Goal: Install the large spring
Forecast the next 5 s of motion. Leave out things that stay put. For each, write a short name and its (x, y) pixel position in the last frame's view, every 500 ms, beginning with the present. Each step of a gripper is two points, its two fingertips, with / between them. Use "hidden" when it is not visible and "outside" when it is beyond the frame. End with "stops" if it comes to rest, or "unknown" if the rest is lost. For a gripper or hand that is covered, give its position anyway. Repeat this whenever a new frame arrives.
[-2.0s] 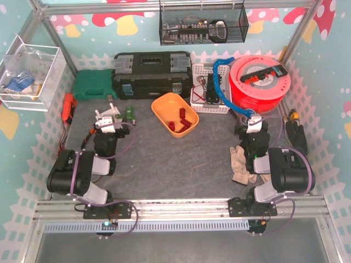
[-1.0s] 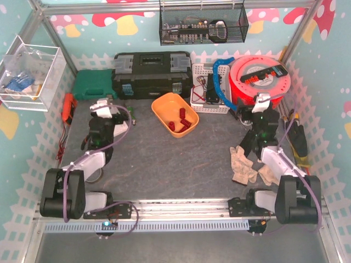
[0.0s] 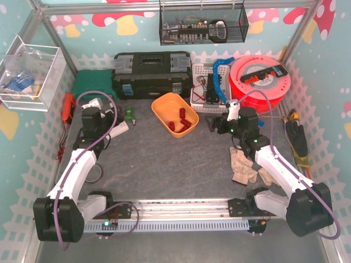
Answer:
green hose spray nozzle: (128, 115) (128, 115) (128, 115) (128, 115) (129, 115) (130, 115) (133, 112) (149, 110) (183, 132) (204, 141) (215, 141)
left gripper: (110, 105)/(122, 113) (117, 106)/(123, 115) (126, 108)/(129, 118) (130, 110)/(131, 119) (131, 111)/(132, 118) (131, 111)/(132, 118) (133, 108)/(134, 114) (150, 105)/(151, 111) (188, 127)/(185, 133) (210, 136)/(207, 142) (221, 136)/(217, 142)
right gripper: (207, 118)/(212, 131) (204, 124)/(208, 136) (204, 124)/(207, 137) (205, 124)/(207, 138) (205, 124)/(207, 138) (205, 124)/(207, 137) (206, 124)/(208, 137) (211, 123)/(210, 136) (229, 118)/(224, 129) (245, 117)/(239, 127) (248, 121)/(241, 131)

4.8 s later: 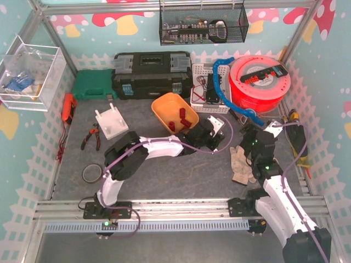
green hose spray nozzle: (213, 140) (219, 142) (222, 144) stops
left gripper: (219, 135)/(216, 141) (225, 137)/(221, 144) (224, 135)/(220, 143) (209, 126)/(208, 137) (187, 121)/(190, 129) (171, 120)/(178, 126) (168, 121)/(175, 127) (169, 123)/(175, 128) stops
right gripper: (248, 121)/(241, 131) (248, 121)/(241, 131) (243, 121)/(238, 133) (232, 123)/(229, 135) (216, 126)/(217, 139) (207, 126)/(210, 141) (208, 126)/(210, 140) stops

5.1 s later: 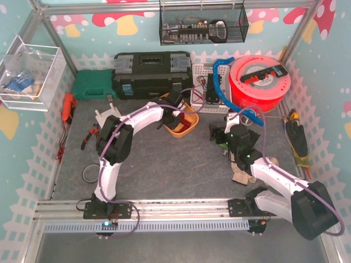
left gripper: (170, 124)/(175, 128) (171, 119)/(176, 123) (165, 109)/(171, 112) (130, 112)/(136, 114) (117, 118)/(124, 120) (105, 125)/(112, 125) (103, 127)/(110, 127) (104, 129)/(111, 129) (104, 130)/(112, 130) (113, 124)/(120, 126) (129, 112)/(134, 119)
right gripper: (210, 124)/(212, 140) (210, 124)/(212, 140) (210, 124)/(212, 140) (210, 124)/(212, 140) (210, 124)/(212, 140) (210, 124)/(212, 140) (210, 124)/(212, 140) (210, 124)/(212, 140) (210, 124)/(212, 140) (208, 123)/(209, 137) (205, 121)/(205, 133)

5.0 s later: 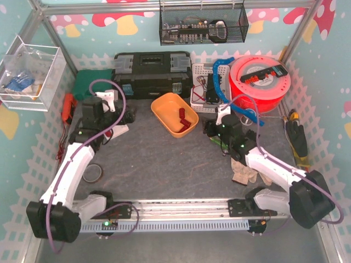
red coil spring: (182, 113) hidden hidden hidden hidden hidden (174, 115) (172, 128) (172, 127) (170, 132) (169, 132)
left gripper: (130, 111)/(134, 119) (145, 115)/(145, 125) (149, 115)/(147, 127) (147, 116)/(145, 128) (146, 117)/(143, 129) (146, 118)/(142, 131) (146, 119)/(141, 132) (155, 128)/(156, 136) (163, 130)/(163, 137) (169, 129)/(167, 135) (169, 129)/(167, 135)
right gripper: (205, 121)/(205, 133) (187, 114)/(189, 124) (179, 111)/(182, 120) (179, 112)/(182, 119) (179, 112)/(181, 118) (178, 113)/(177, 118) (177, 113)/(174, 118) (175, 126)/(171, 131) (177, 127)/(173, 132) (174, 130)/(171, 136) (174, 130)/(170, 136)

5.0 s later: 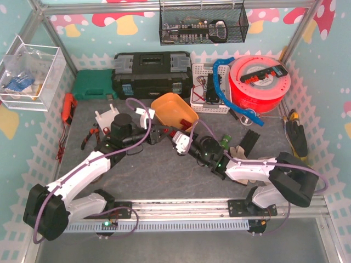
red coil spring: (169, 132) (162, 123) hidden hidden hidden hidden hidden hidden (123, 125) hidden hidden
left gripper: (169, 129)/(167, 135) (162, 121)/(161, 126) (137, 112)/(139, 118) (123, 115)/(128, 116) (120, 118)/(126, 118) (120, 122)/(127, 121) (120, 124)/(127, 123) (121, 126)/(127, 125) (119, 124)/(130, 122) (130, 115)/(135, 122) (140, 119)/(136, 132)
right gripper: (174, 130)/(170, 136) (177, 123)/(165, 144) (192, 123)/(178, 138) (204, 123)/(187, 134) (207, 123)/(189, 135) (207, 123)/(189, 135) (207, 123)/(189, 135) (207, 123)/(189, 135) (208, 123)/(190, 134) (193, 118)/(183, 125) (186, 117)/(181, 122)

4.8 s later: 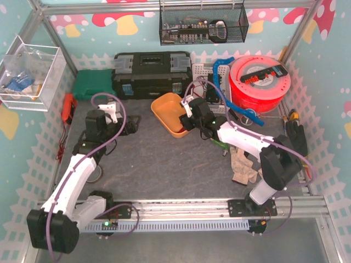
red coil spring: hidden (186, 123) (186, 123) (186, 123) (186, 123) (185, 122) hidden hidden hidden (179, 112) (175, 126)
left gripper: (140, 117)/(136, 129) (141, 124)/(137, 137) (142, 124)/(137, 137) (142, 124)/(137, 137) (142, 124)/(137, 137) (142, 124)/(137, 137) (142, 124)/(137, 137) (142, 124)/(137, 137) (142, 124)/(137, 137) (142, 124)/(137, 137) (147, 126)/(142, 138)
right gripper: (185, 116)/(181, 122) (187, 119)/(182, 124) (187, 119)/(182, 124) (188, 119)/(182, 124) (188, 120)/(183, 125) (187, 120)/(182, 125) (184, 117)/(180, 122) (185, 120)/(180, 124) (186, 121)/(181, 125) (183, 113)/(179, 119) (178, 125)/(174, 132)

